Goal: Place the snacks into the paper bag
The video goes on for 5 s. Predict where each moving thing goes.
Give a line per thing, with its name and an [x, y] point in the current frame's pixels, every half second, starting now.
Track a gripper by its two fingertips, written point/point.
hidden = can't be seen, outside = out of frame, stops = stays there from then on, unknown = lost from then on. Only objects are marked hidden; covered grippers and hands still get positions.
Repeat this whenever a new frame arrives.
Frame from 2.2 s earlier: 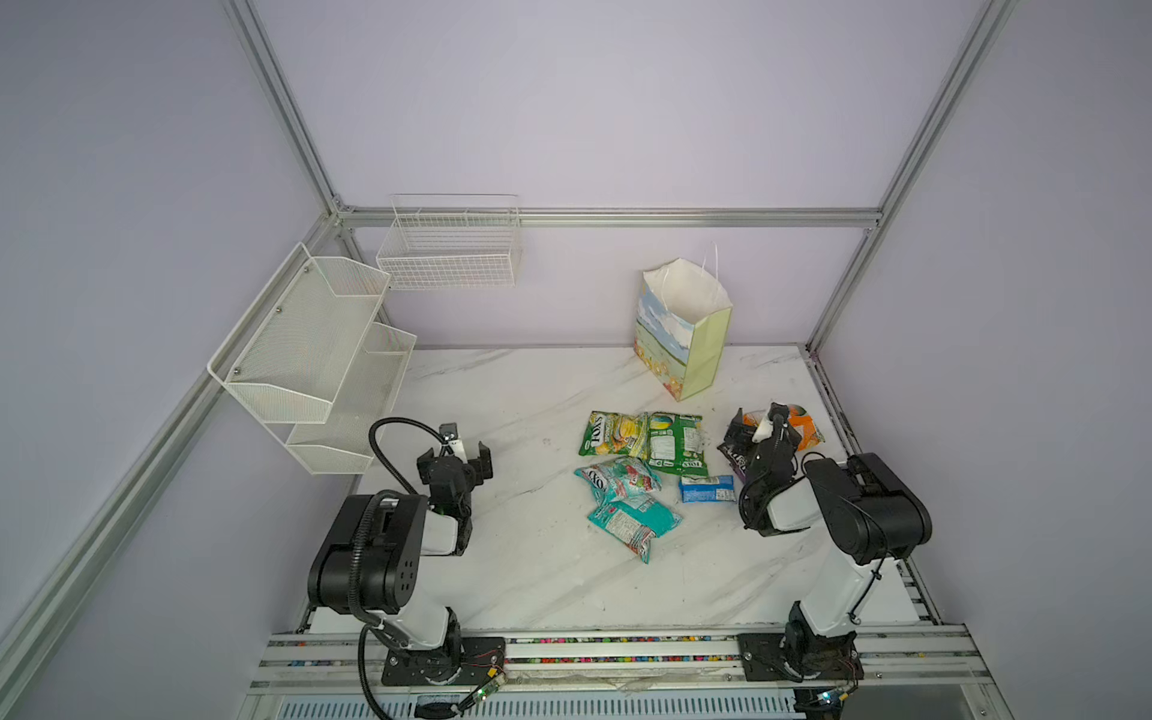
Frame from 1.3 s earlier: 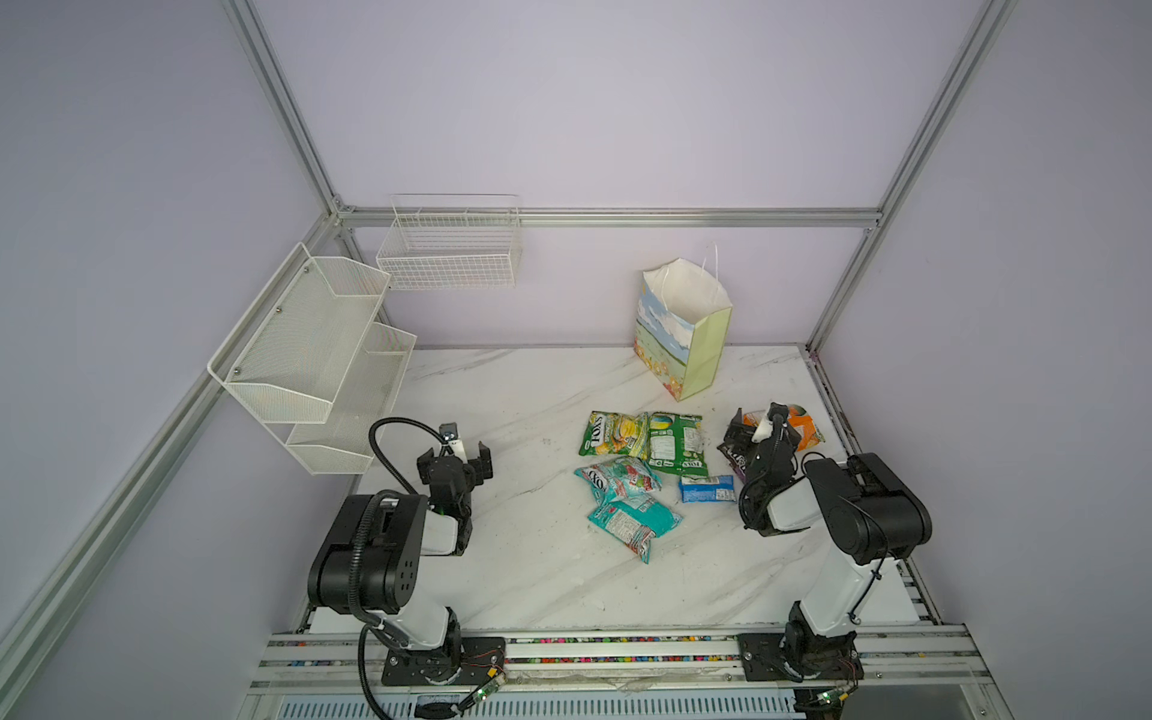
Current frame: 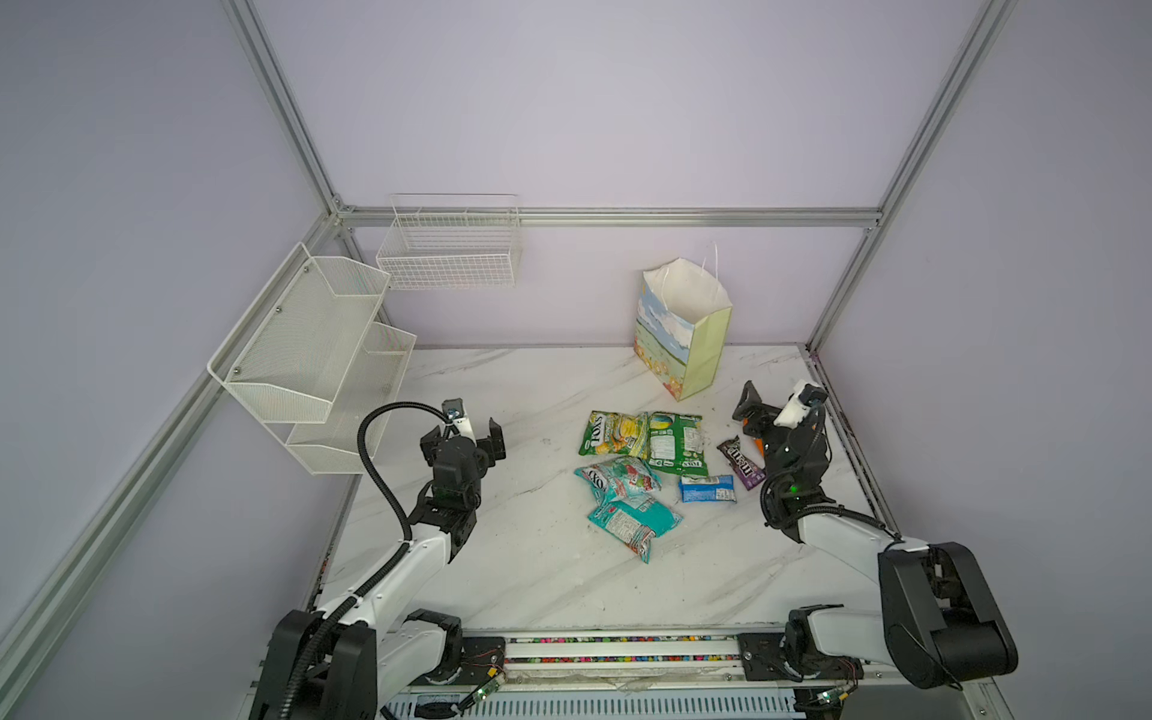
colorful paper bag: [682, 328] [682, 328] [682, 328] [682, 328] [682, 328] [682, 327] [670, 324] [633, 322] [583, 340] [542, 383] [539, 391]
robot's left gripper: [440, 428]/[490, 421] [456, 417]/[507, 414] [466, 447]/[517, 452] [457, 458]/[509, 465] [456, 466]/[508, 475] [458, 467]/[509, 475] [459, 467]/[510, 475] [459, 467]/[509, 475] [452, 467]/[504, 473] [413, 479]/[470, 473] [411, 480]/[469, 473]
robot's right gripper: [749, 383]/[790, 395] [754, 366]/[790, 387] [729, 328]/[768, 336] [664, 289]/[706, 288] [645, 298]/[680, 290] [649, 312]/[678, 303] [649, 311]/[651, 310] [613, 307]/[615, 306] [538, 334]/[540, 333] [518, 363]/[520, 363] [514, 376]/[516, 375]

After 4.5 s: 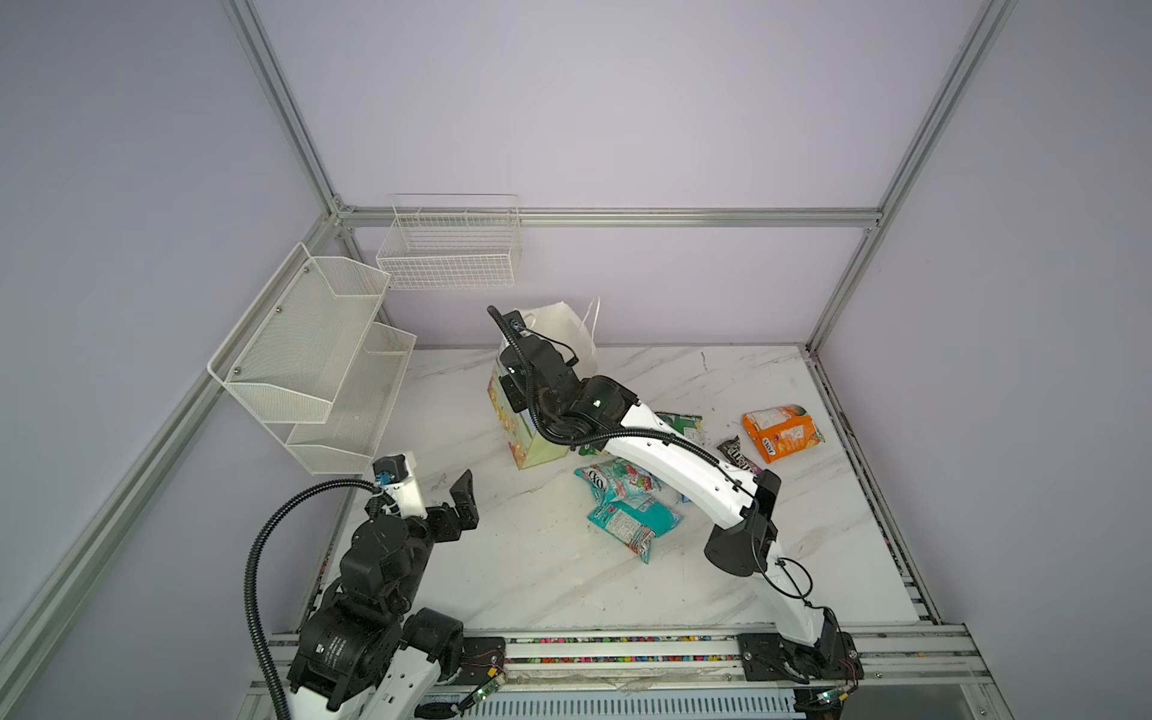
colorful paper bag: [542, 383] [539, 391] [536, 400] [520, 409] [509, 410] stops
robot's right gripper: [518, 363]/[520, 363] [514, 376]/[516, 375] [504, 381]/[527, 372] [482, 384]/[513, 371] [473, 373]/[508, 359] [499, 378]/[538, 362] [550, 401]/[586, 387] [619, 417]/[653, 414] [633, 461]/[666, 463] [654, 484]/[683, 489] [661, 506]/[685, 513]

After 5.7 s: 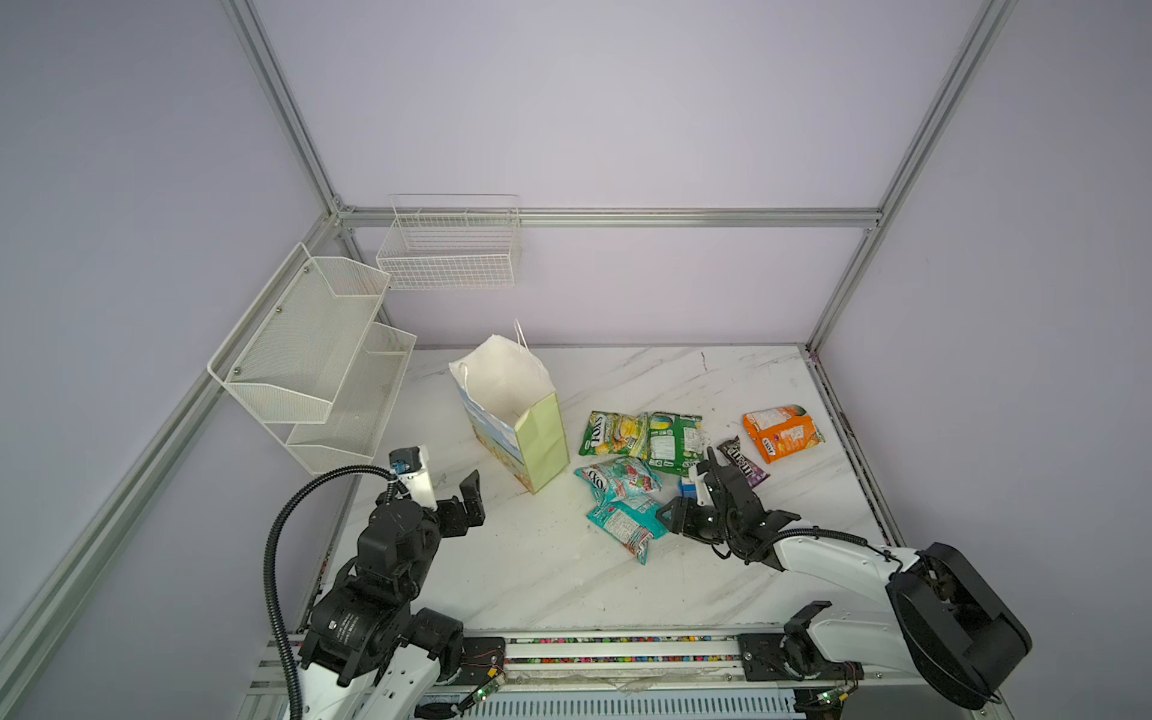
teal snack pouch: [632, 524] [630, 526] [632, 520] [664, 502] [665, 453] [662, 407] [618, 378] [586, 361] [552, 347] [525, 349] [500, 356]
robot's right gripper: [658, 514]/[676, 521] [665, 520]/[668, 521] [665, 506]/[667, 506] [679, 480]/[680, 480] [688, 437]/[690, 437] [674, 391]/[675, 390] [630, 369]/[632, 368] [591, 354]/[593, 353] [565, 345]/[566, 344] [533, 349]/[535, 348] [512, 354]/[514, 352]

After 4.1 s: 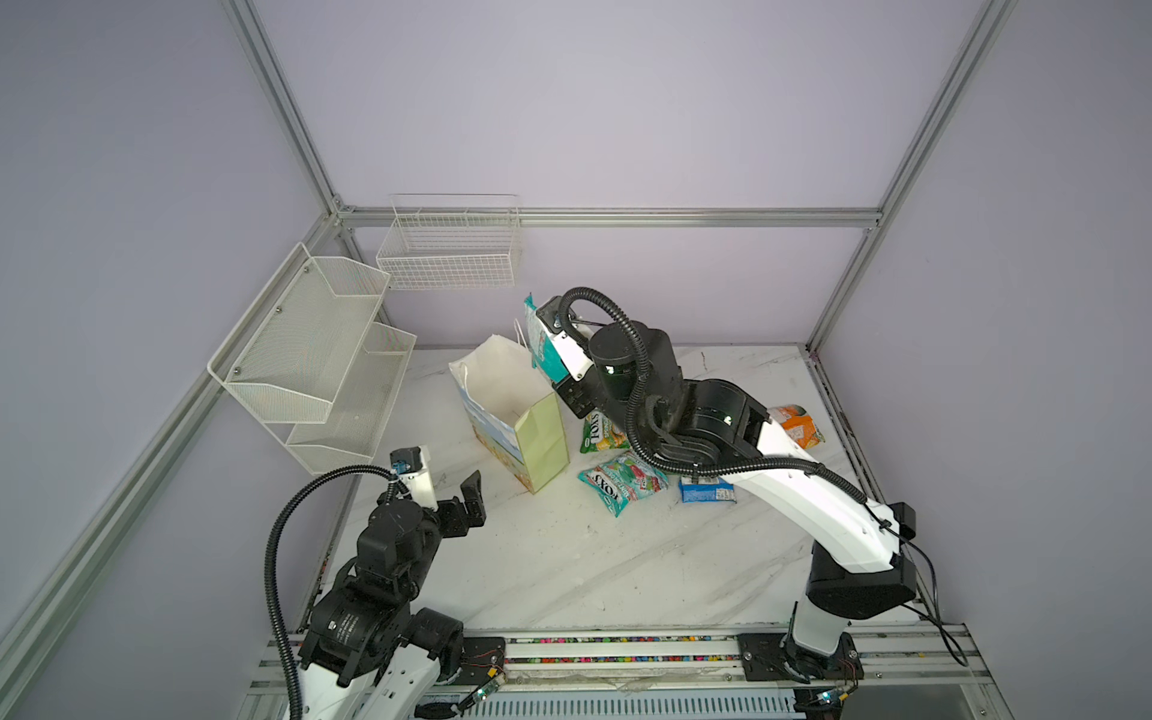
teal snack pouch: [545, 344] [520, 350] [495, 357] [481, 360] [481, 344] [477, 343] [477, 343] [487, 362] hidden hidden hidden
robot's right gripper: [559, 347]/[561, 345] [527, 350]/[529, 349] [508, 354]/[510, 352] [497, 352]/[498, 350] [504, 328]/[506, 327] [499, 333]/[500, 332] [497, 334]/[499, 333] [502, 353]/[503, 352] [505, 354]/[507, 352] [504, 353]/[511, 348] [502, 332]/[524, 321]

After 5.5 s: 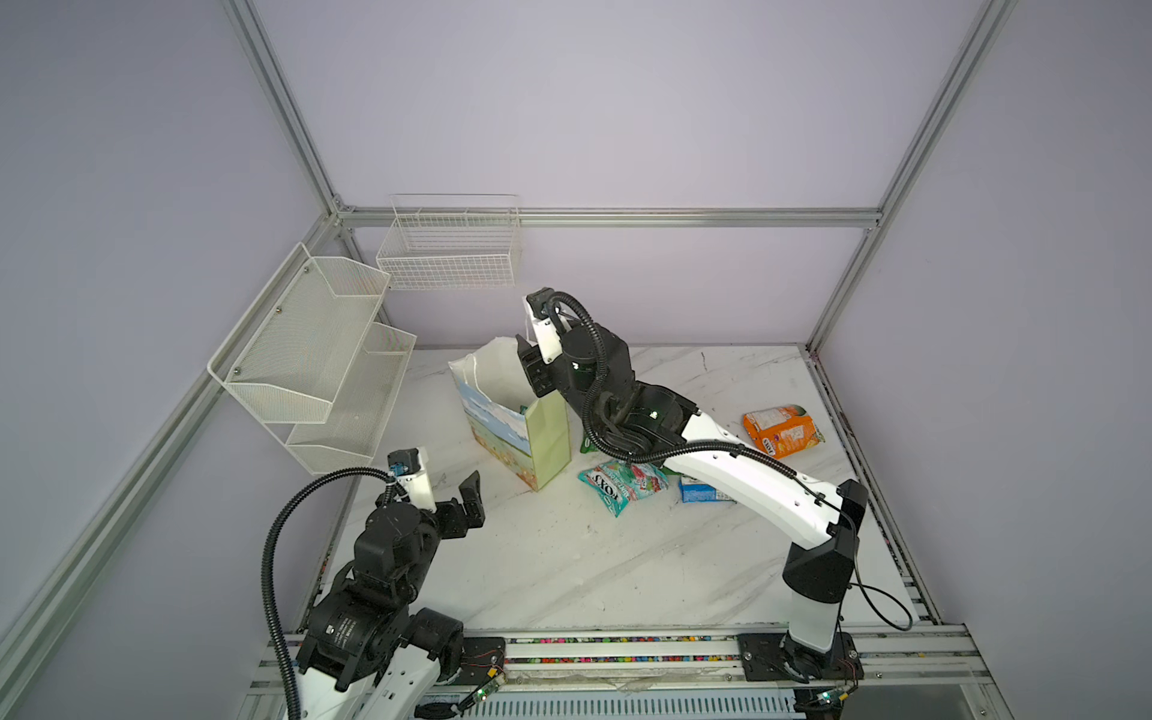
robot's right gripper: [516, 339]/[546, 323] [572, 345]/[604, 335] [616, 363]/[648, 359] [633, 395]/[663, 395] [648, 432]/[674, 437] [658, 455]/[680, 463] [657, 471]/[678, 481] [654, 478]/[672, 488] [650, 480]/[667, 489] [653, 481]/[661, 486] [656, 484]/[657, 484]

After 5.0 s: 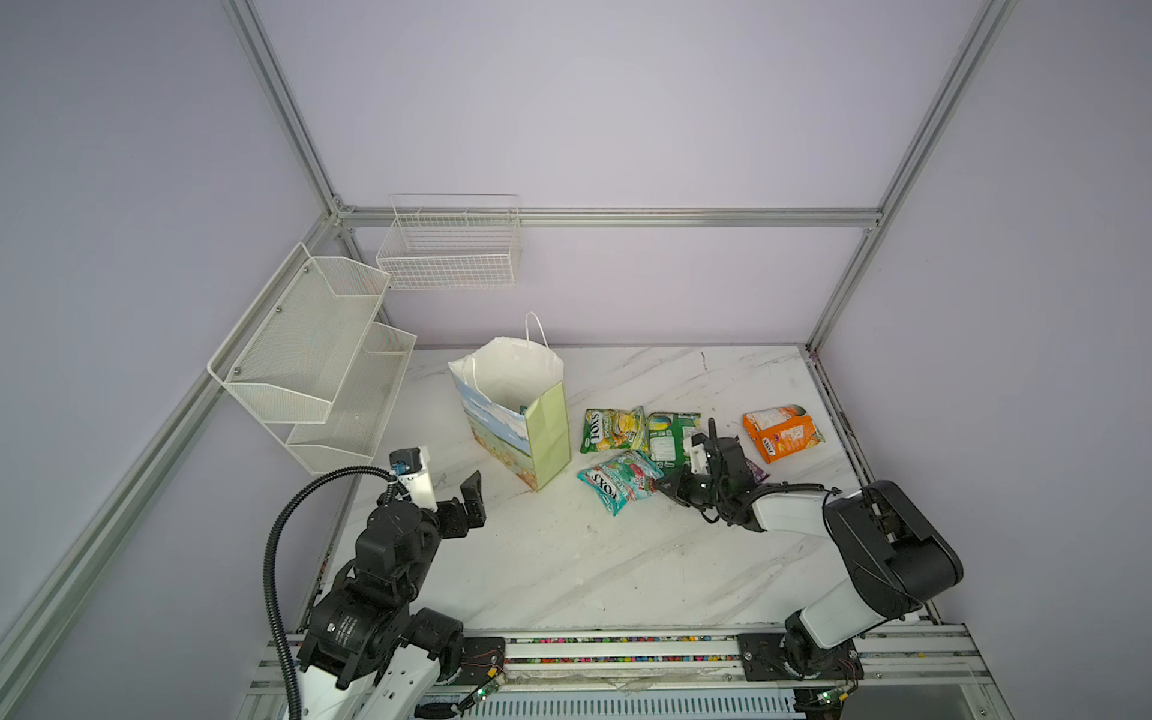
teal and red Fox's candy bag: [621, 479] [623, 472] [616, 472] [613, 468] [614, 464] [617, 457] [616, 447] [616, 437] [612, 419] [607, 412] [594, 400]
robot's right gripper: [656, 484]/[657, 484] [655, 474]/[656, 475] [646, 474]/[647, 474] [637, 465]/[638, 465] [630, 458]/[631, 458] [625, 448]/[626, 448] [619, 439]/[620, 438] [620, 420]/[622, 420] [618, 397]/[620, 396] [604, 396]/[605, 395] [590, 390]/[592, 389]

